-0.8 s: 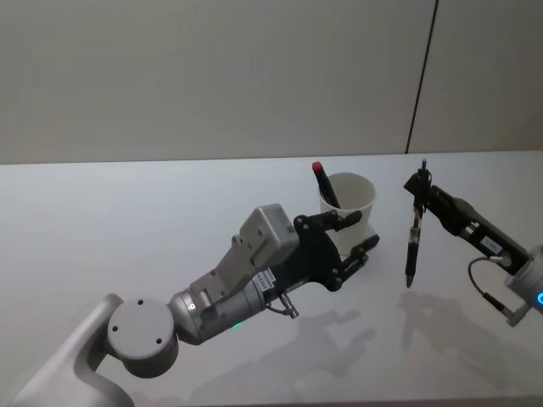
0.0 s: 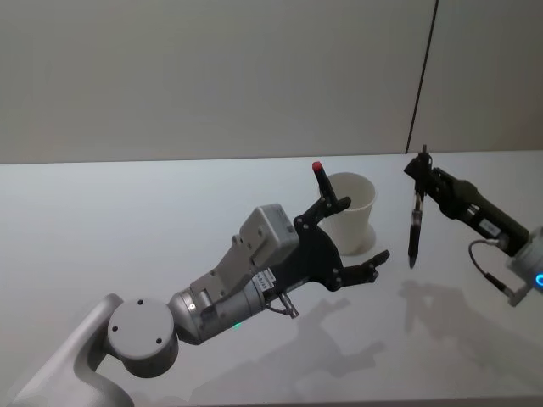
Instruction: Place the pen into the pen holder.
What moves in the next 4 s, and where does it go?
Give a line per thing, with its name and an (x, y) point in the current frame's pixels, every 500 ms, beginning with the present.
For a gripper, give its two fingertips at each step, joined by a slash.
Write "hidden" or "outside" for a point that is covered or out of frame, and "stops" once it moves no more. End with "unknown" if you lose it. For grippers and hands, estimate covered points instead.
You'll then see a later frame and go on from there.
black ballpoint pen: (417, 208) (411, 180) (402, 156) (382, 144) (364, 141) (354, 169) (344, 197) (342, 203) (341, 203)
robot's right gripper: (409, 166)/(412, 164) (402, 140)/(406, 138) (390, 116)/(395, 114) (370, 102)/(374, 99) (350, 100)/(354, 98) (336, 111)/(341, 108) (327, 120)/(341, 114) (325, 121)/(353, 107) (326, 119)/(357, 104)

